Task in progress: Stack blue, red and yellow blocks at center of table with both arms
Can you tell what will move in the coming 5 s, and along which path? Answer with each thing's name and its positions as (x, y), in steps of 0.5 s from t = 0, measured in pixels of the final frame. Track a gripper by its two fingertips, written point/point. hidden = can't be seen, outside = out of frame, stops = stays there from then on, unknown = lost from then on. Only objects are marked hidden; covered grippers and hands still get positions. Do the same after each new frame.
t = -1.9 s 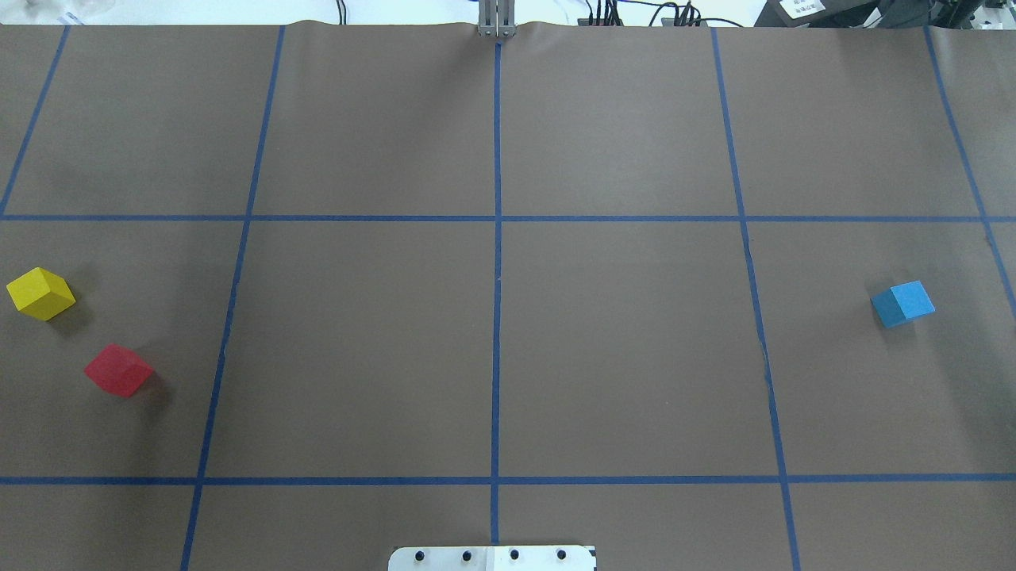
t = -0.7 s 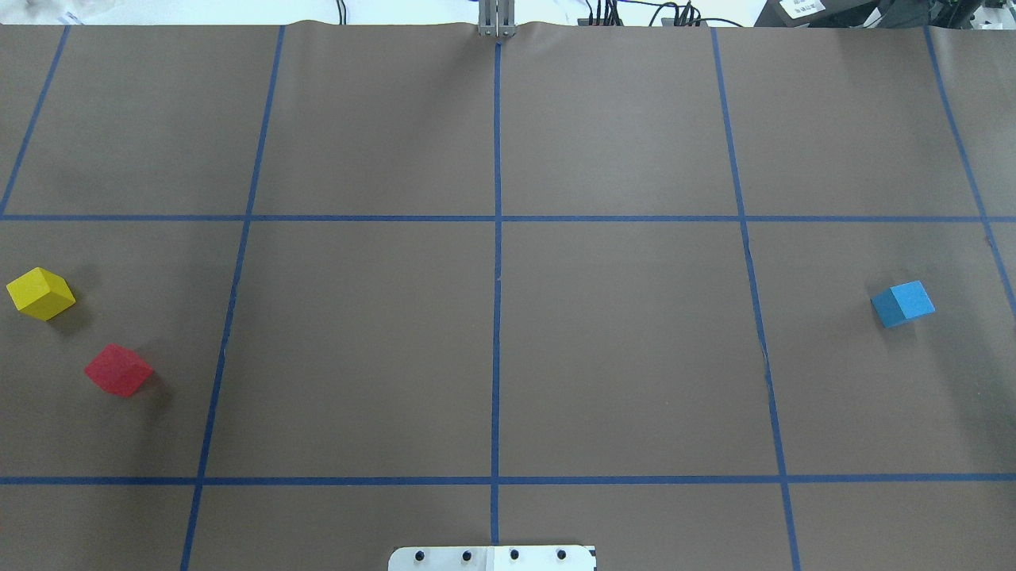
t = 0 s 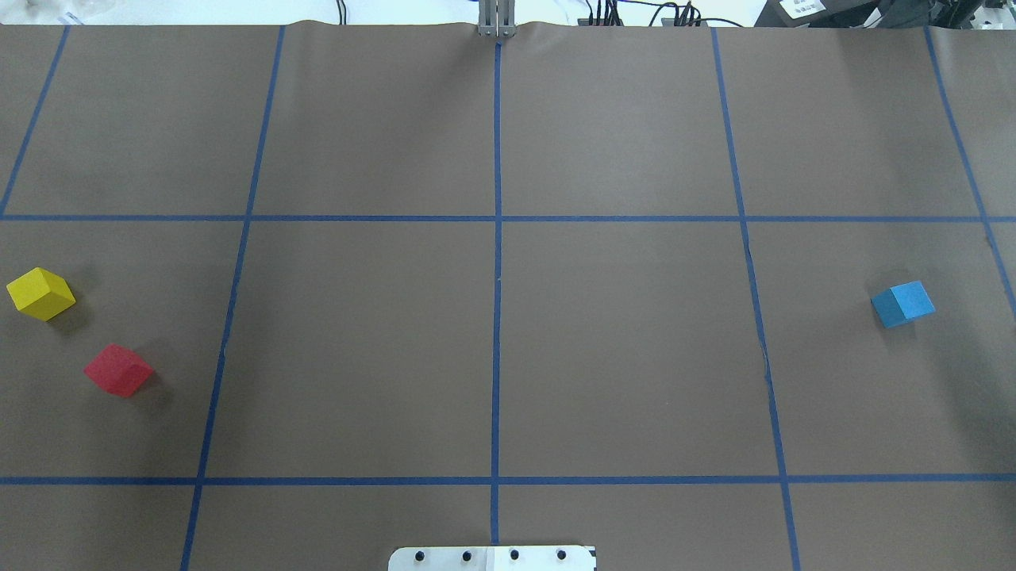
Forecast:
blue block: (902, 305) (902, 305) (902, 305) (902, 305) (902, 305) (884, 285) (778, 240) (626, 227) (544, 241) (522, 254) (501, 268)
robot's right gripper: outside (944, 264)/(995, 251) (897, 288)/(948, 278) (887, 307)/(938, 295) (879, 307)/(922, 297) (871, 296)/(899, 289) (767, 229)/(800, 224) (600, 223)/(636, 220) (505, 247)/(539, 248) (485, 250)/(517, 253) (475, 254)/(514, 257)

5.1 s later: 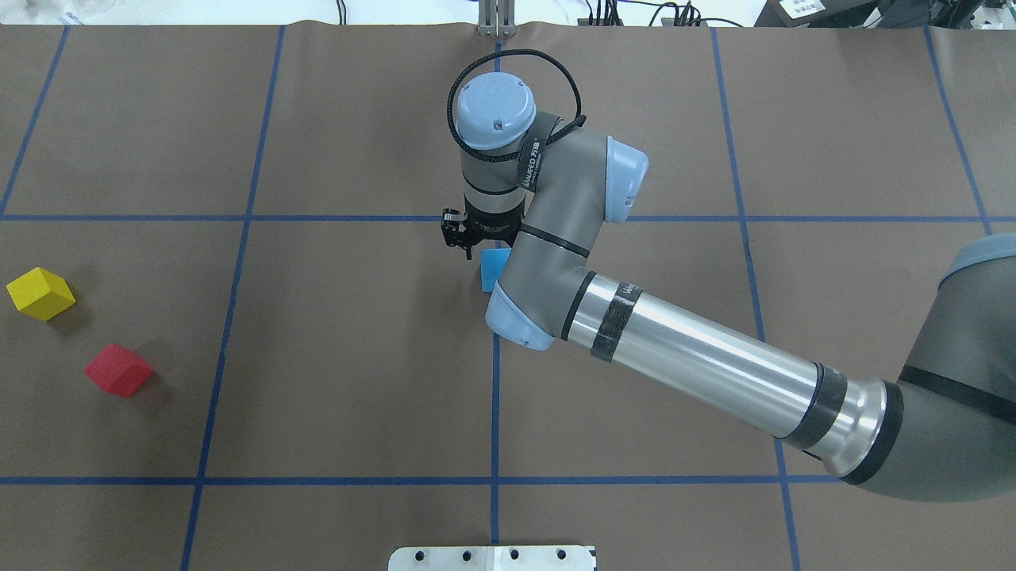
red block: (119, 370) (119, 370) (119, 370) (119, 370) (119, 370) (119, 370) (119, 370) (119, 370) (118, 371) (163, 356) (257, 322)
robot's left gripper: outside outside outside outside (51, 335)/(102, 362) (74, 331)/(121, 363) (95, 331)/(140, 361) (98, 341)/(143, 372) (99, 355)/(140, 385) (105, 373)/(132, 389) (171, 351)/(204, 364)
robot's right gripper: (473, 253)/(515, 257) (464, 235)/(523, 241) (565, 177)/(625, 183) (724, 148)/(783, 143) (842, 149)/(899, 136) (866, 157)/(922, 144) (866, 159)/(923, 146) (865, 160)/(921, 147) (865, 159)/(921, 146) (867, 158)/(923, 145) (915, 155)/(971, 143)

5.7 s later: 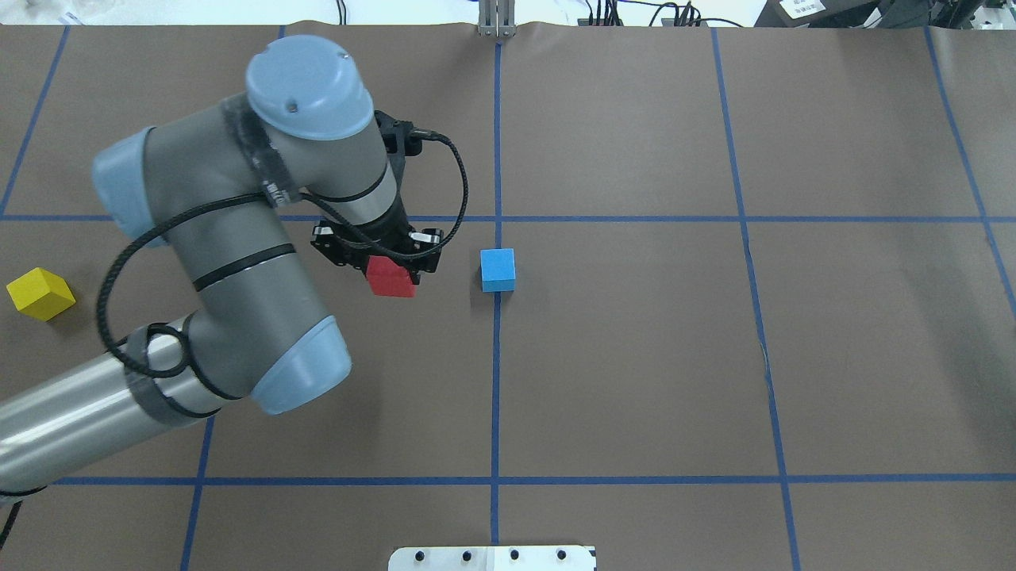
red block: (392, 273) (460, 261) (485, 257) (488, 257) (491, 257) stops
robot's left gripper: (372, 275)/(411, 279) (448, 260)/(485, 260) (474, 261)/(510, 258) (471, 261)/(506, 258) (474, 260)/(508, 258) (478, 262)/(512, 260) (480, 262)/(515, 260) (475, 261)/(519, 258) (467, 252)/(528, 248) (404, 190)/(471, 193) (155, 190)/(225, 204)

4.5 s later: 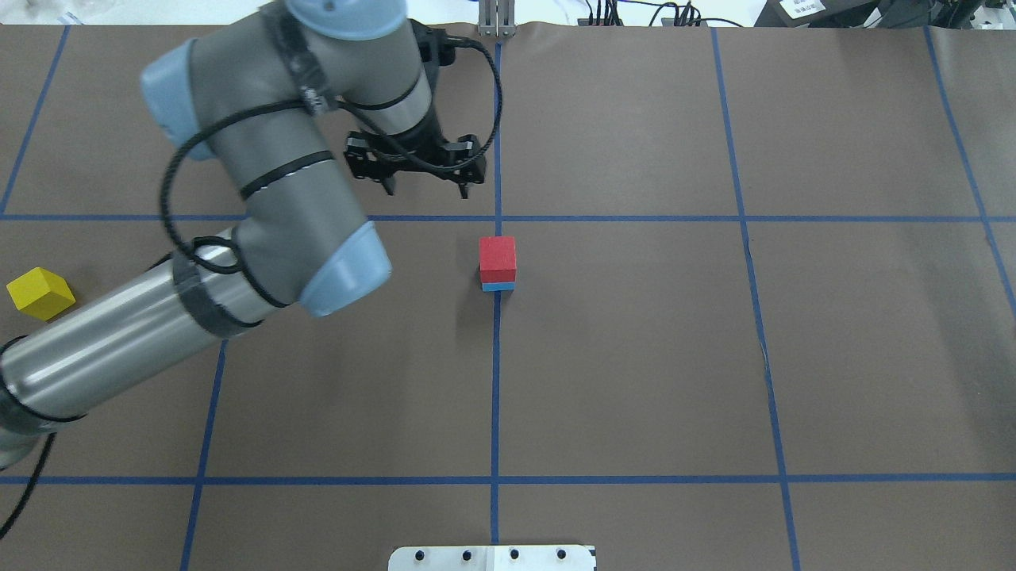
yellow block: (41, 293) hidden (41, 293) (41, 293) (41, 293) (41, 293) (41, 293) (41, 292) (42, 292) (43, 292) (56, 280)
robot's left gripper: (395, 190)/(462, 193) (144, 190)/(214, 204) (9, 203)/(63, 239) (7, 238)/(47, 278) outside/(35, 296) outside/(33, 303) (5, 262)/(43, 297) (8, 264)/(46, 298) (19, 272)/(56, 306) (25, 277)/(58, 307) (29, 285)/(50, 305)

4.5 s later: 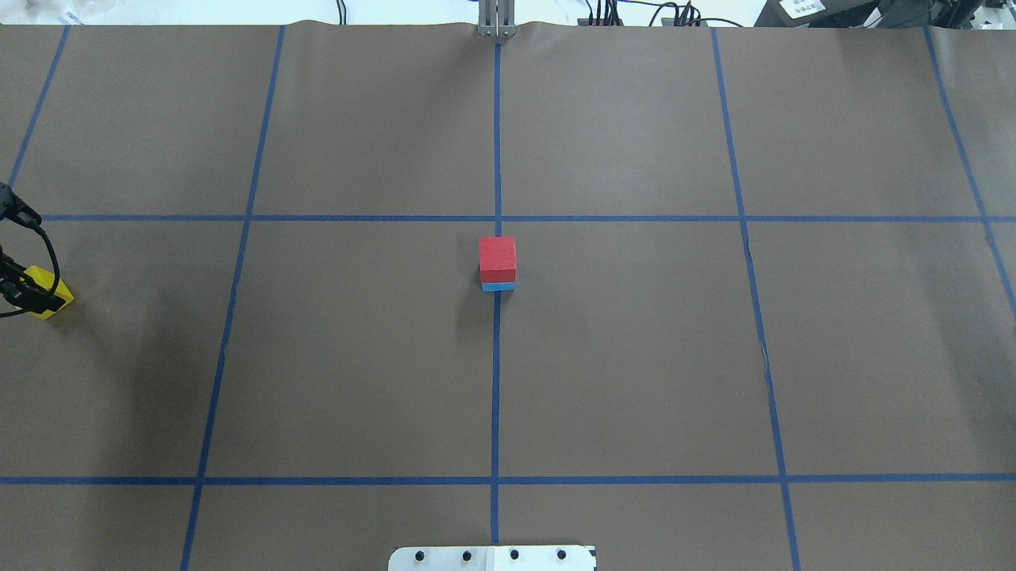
yellow block: (43, 292) (57, 279) (71, 267) (207, 247) (338, 247) (470, 238) (509, 238) (505, 238) stops
robot's left gripper: (26, 278)/(57, 307) (29, 285)/(50, 305) (51, 262)/(79, 277) (224, 239)/(260, 247) (392, 239)/(433, 243) (488, 236)/(528, 238) (490, 238)/(528, 239) (486, 239)/(524, 240) (481, 234)/(519, 235) stops

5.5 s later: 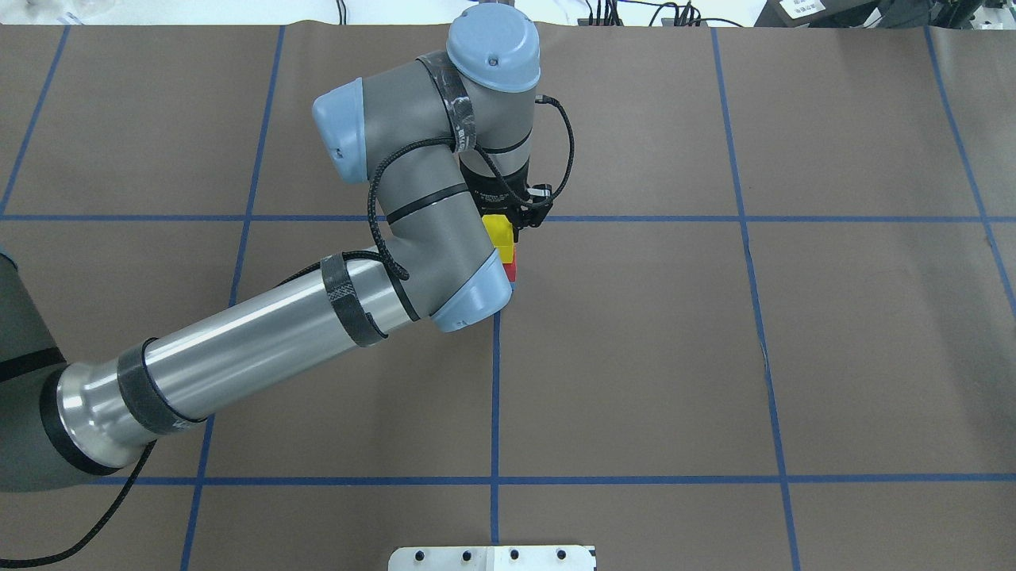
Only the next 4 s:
robot's left gripper: (476, 237)/(512, 237) (473, 238)/(514, 238) (468, 232)/(533, 232) (370, 205)/(441, 209) (61, 171)/(136, 185) outside outside outside outside

